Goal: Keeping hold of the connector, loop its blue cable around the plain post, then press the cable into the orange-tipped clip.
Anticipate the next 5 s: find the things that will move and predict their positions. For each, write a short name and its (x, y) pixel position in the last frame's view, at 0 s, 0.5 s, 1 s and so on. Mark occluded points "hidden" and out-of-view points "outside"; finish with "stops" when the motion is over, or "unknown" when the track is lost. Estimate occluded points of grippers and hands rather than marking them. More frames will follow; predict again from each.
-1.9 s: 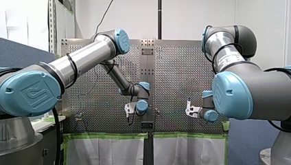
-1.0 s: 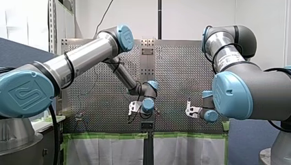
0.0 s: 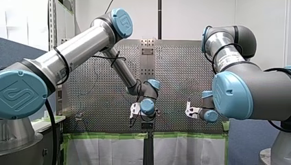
robot's left gripper: (152, 113) (153, 119) (155, 116) (158, 115) (158, 115) (158, 115) (158, 108) (156, 99) (154, 89) (149, 82) (143, 79)

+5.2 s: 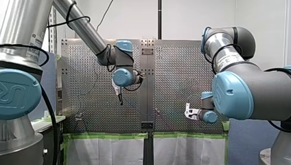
small cable connector: (188, 102) (187, 102) (187, 101) (187, 100) (190, 94) (192, 87) stops
robot's left gripper: (140, 78) (132, 76) (127, 83) stops
robot's right gripper: (193, 113) (193, 113) (192, 111) (194, 112) (201, 107) (199, 97) stops

